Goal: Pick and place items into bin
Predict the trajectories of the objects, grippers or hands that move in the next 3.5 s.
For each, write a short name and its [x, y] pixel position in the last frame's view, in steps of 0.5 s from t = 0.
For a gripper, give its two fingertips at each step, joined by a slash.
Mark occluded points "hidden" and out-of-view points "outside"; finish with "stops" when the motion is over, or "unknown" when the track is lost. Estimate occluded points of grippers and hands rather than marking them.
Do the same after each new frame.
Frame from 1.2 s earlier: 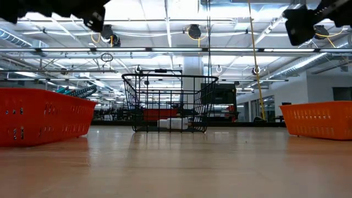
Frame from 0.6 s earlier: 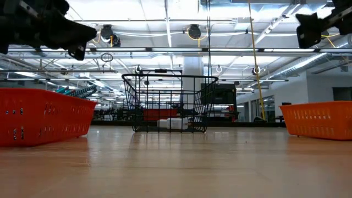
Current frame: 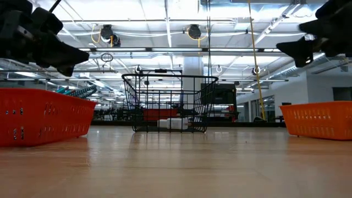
robot's right gripper: [304, 27]/[283, 46] [284, 48]/[274, 58] stops

